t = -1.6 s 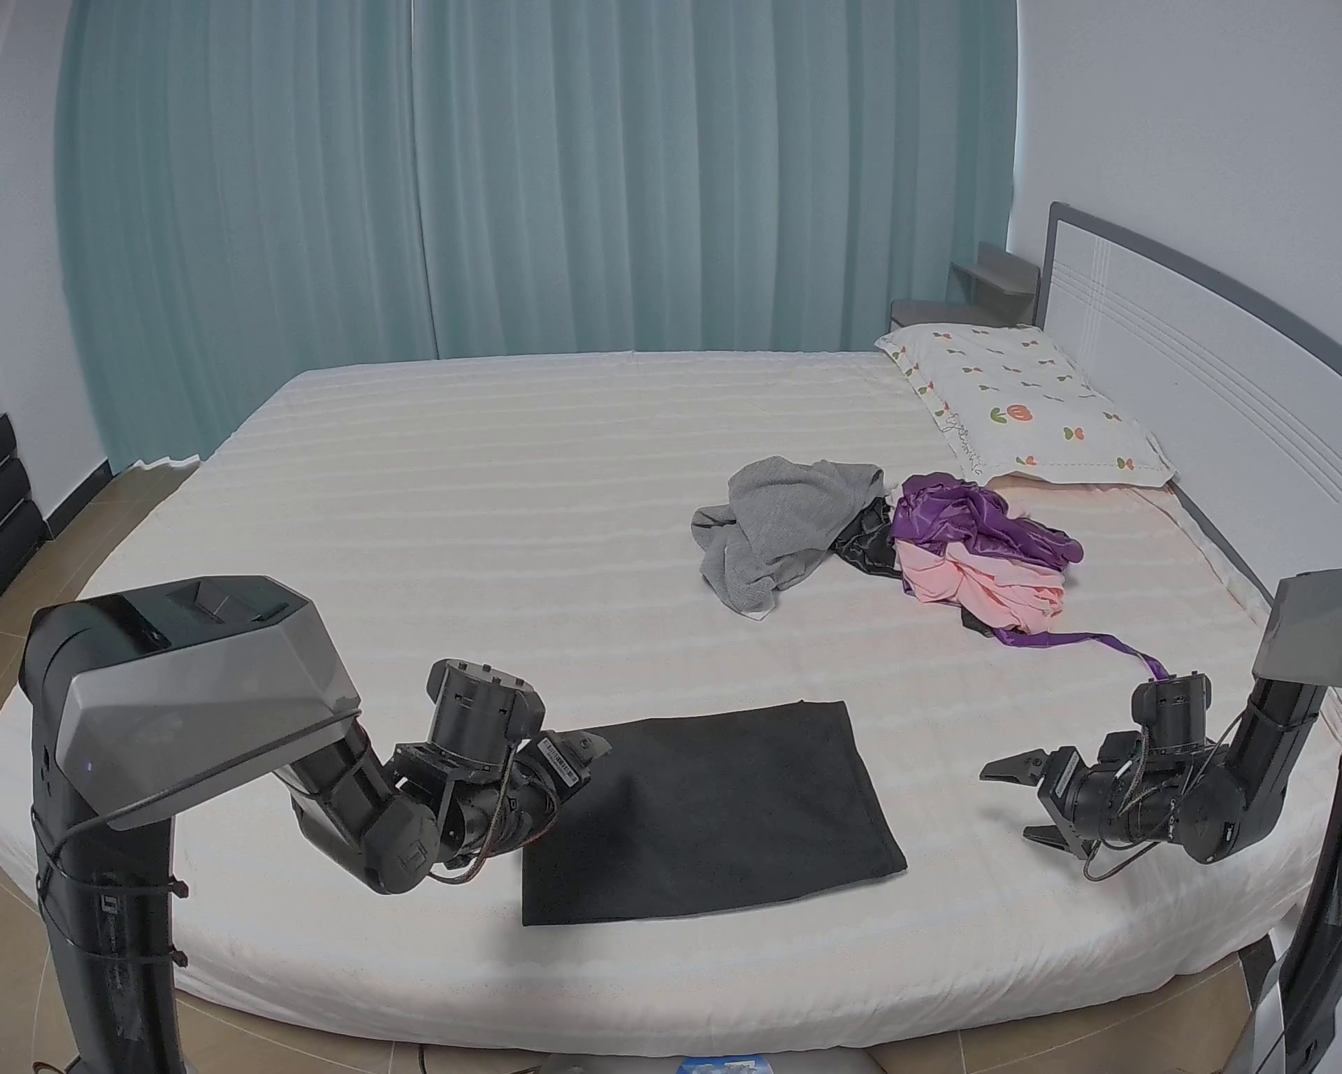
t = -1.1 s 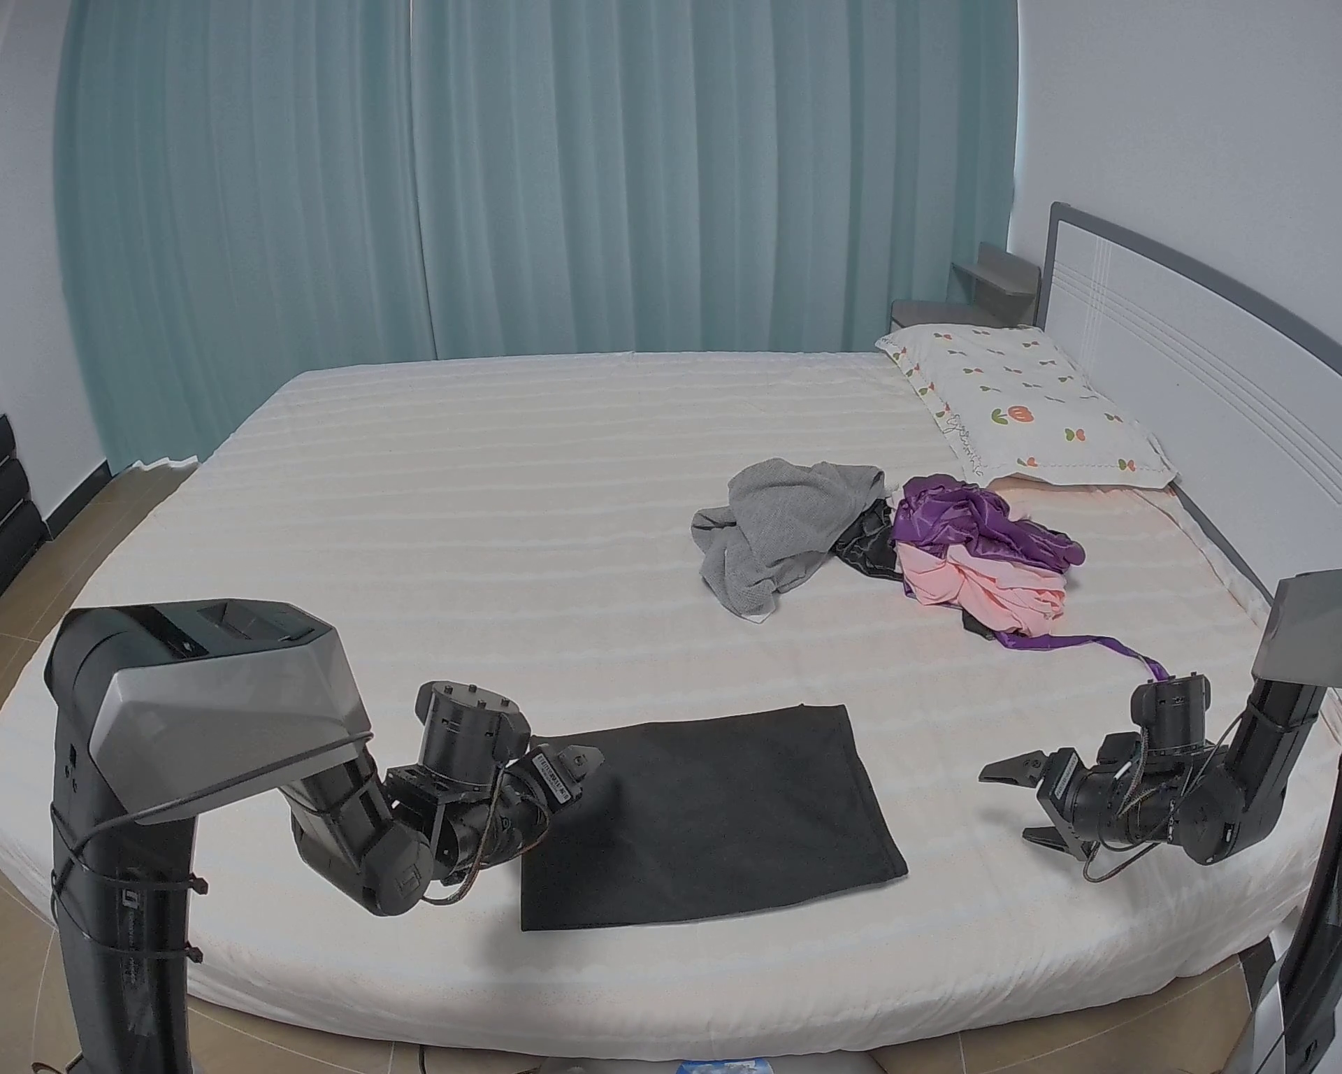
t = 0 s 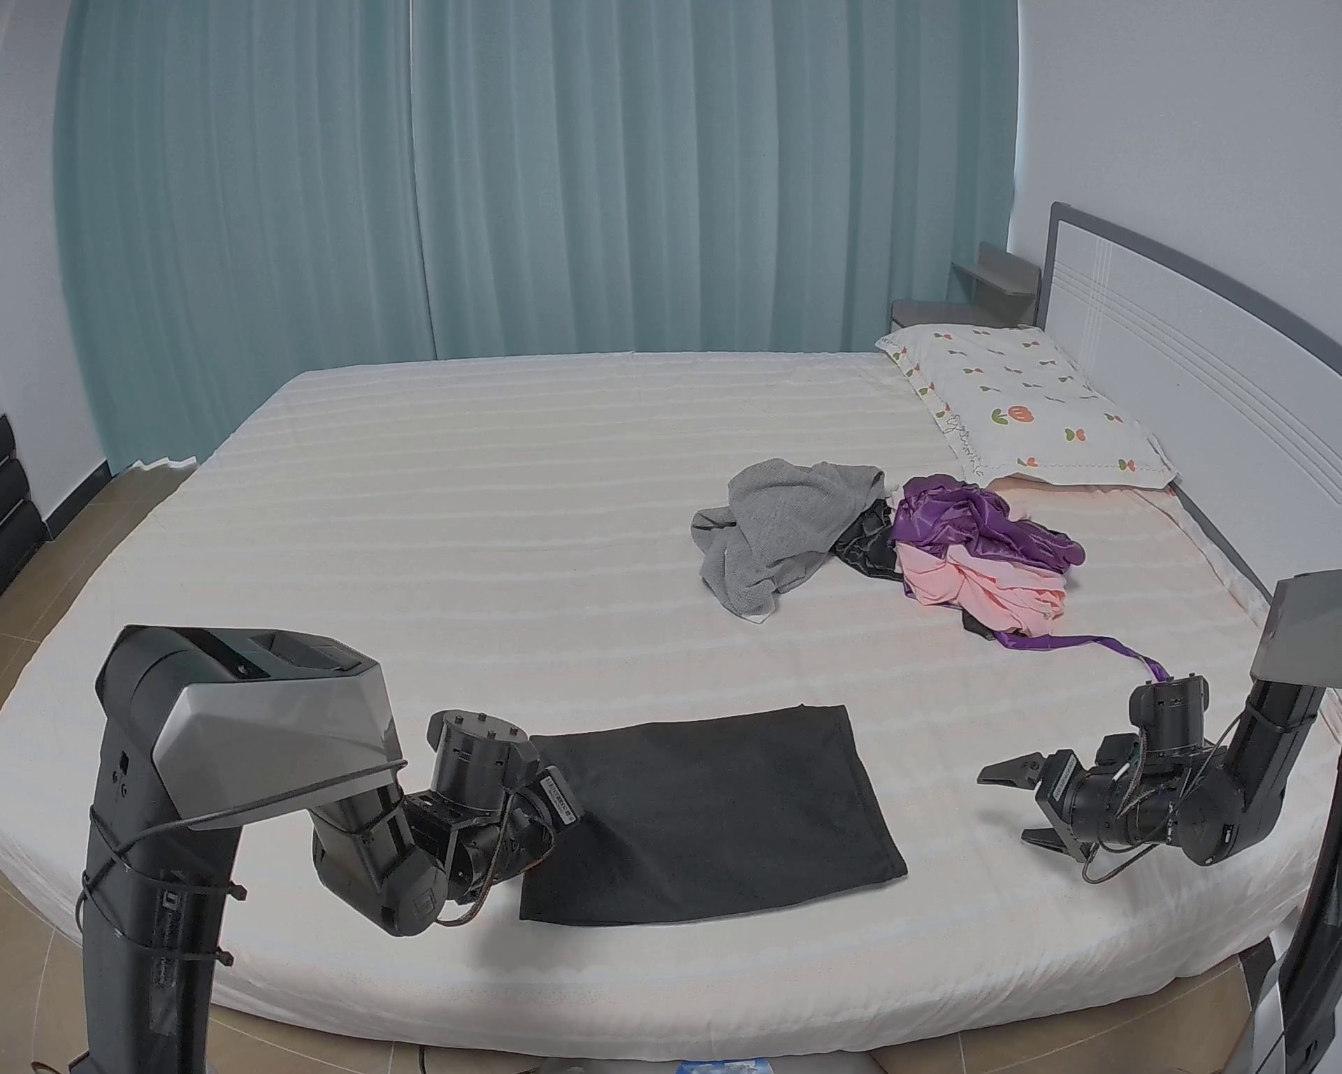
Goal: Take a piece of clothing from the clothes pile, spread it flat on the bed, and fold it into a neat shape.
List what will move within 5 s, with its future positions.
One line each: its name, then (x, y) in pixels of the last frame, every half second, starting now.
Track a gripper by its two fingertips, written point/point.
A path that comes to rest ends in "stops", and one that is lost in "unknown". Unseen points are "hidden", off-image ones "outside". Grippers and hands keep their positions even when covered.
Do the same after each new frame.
robot's left gripper: (552, 800)/(561, 796) (550, 798)/(556, 794) (549, 797)/(555, 793) (550, 779)/(555, 775) (537, 769)/(543, 765) (531, 762)/(537, 758) (525, 758)/(531, 754) (523, 759)/(529, 755) (520, 759)/(526, 755) (522, 772)/(527, 768) (494, 804)/(560, 747)

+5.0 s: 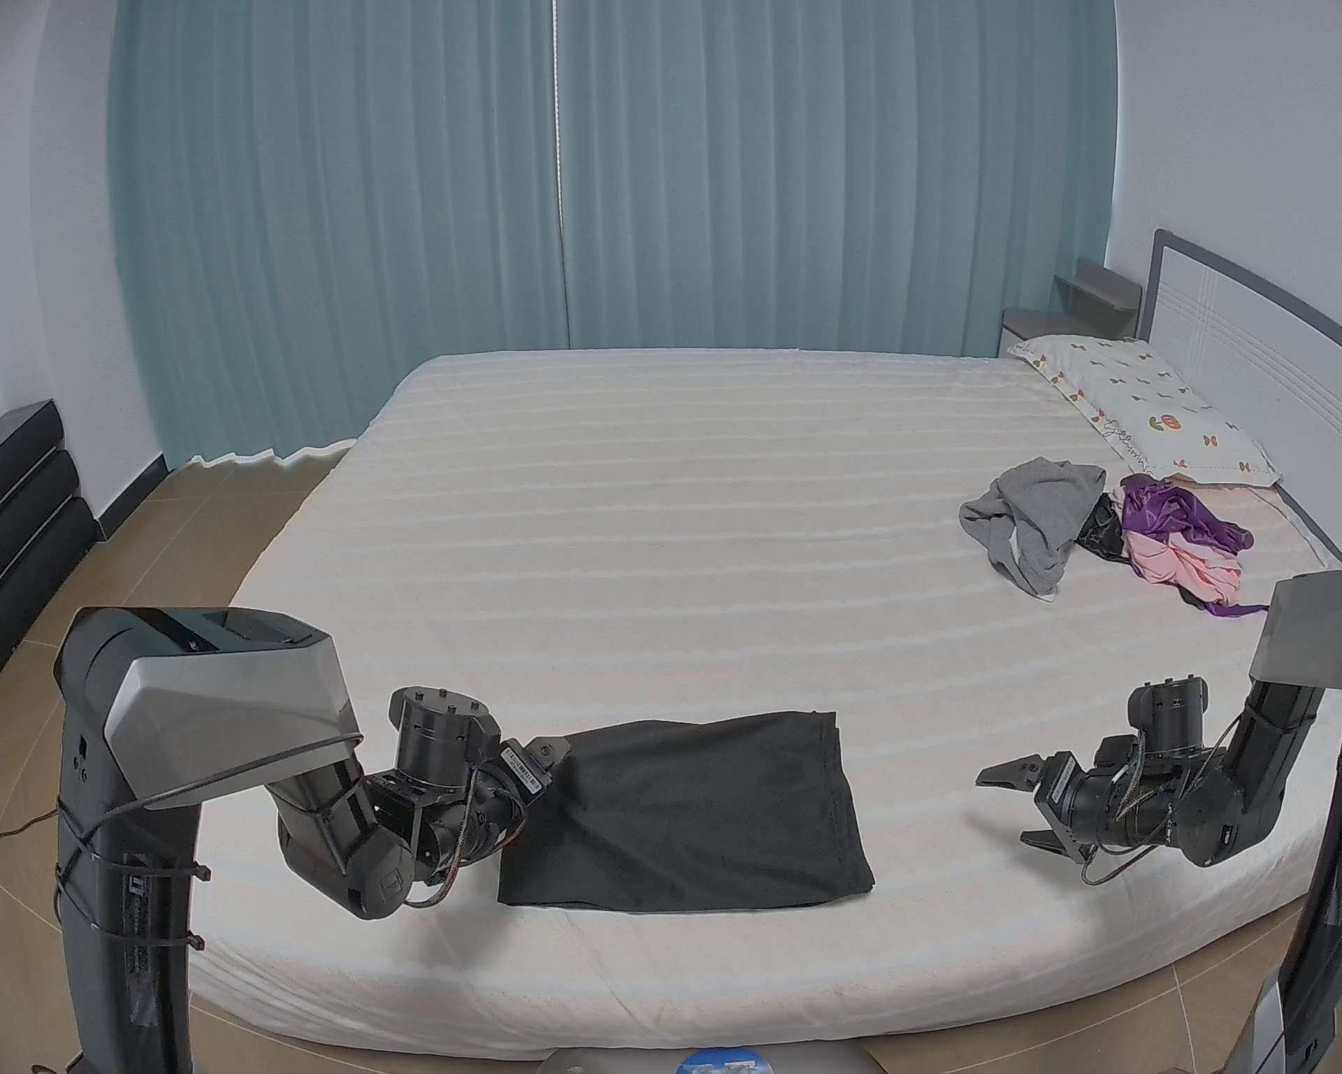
robot's left gripper: (494, 804)/(560, 747) (468, 813)/(533, 753) (383, 763)/(446, 693) (235, 687)/(306, 619) (88, 674)/(165, 626) outside/(22, 723) outside outside outside/(69, 873) (54, 880)/(145, 934) (85, 892)/(189, 977)
robot's right gripper: (980, 781)/(1023, 836) (963, 780)/(1008, 835) (999, 704)/(1050, 759) (1131, 678)/(1190, 706) (1257, 758)/(1308, 743) (1329, 792)/outside outside outside outside (1267, 895)/(1341, 844) (1256, 907)/(1330, 853)

